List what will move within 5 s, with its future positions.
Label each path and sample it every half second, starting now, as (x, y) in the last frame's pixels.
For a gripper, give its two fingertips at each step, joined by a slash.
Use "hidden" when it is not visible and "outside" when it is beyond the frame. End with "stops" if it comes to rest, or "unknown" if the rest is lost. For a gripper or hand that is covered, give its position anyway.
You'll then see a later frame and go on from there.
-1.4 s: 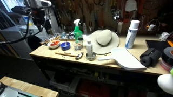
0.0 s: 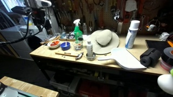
long white zip tie: (51, 40) (51, 40) (51, 40) (51, 40) (51, 40) (51, 40) (51, 40) (51, 40) (53, 36) (55, 33) (57, 30)
gripper: (49, 34)/(42, 32) (48, 35)/(40, 33) (34, 38)/(25, 38) (40, 36)/(34, 37) (39, 40)/(33, 40) (40, 45)/(34, 44) (43, 45)/(39, 45) (46, 46)/(43, 45) (45, 45)/(45, 45) (46, 37)/(45, 37) (49, 35)/(49, 35)

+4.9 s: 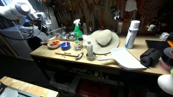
long white zip tie: (56, 30) (59, 32) (62, 34) (65, 36) (67, 31) (66, 30) (67, 38) (70, 43) (71, 44) (73, 45) (73, 45)
gripper: (48, 35)/(48, 35) (54, 40)/(54, 40) (56, 43)/(56, 43) (56, 40)/(56, 40) (55, 35)/(55, 35) (53, 37)/(53, 37) (55, 44)/(54, 44) (59, 48)/(59, 48) (63, 47)/(63, 47) (66, 48)/(65, 48) (65, 45)/(62, 44)

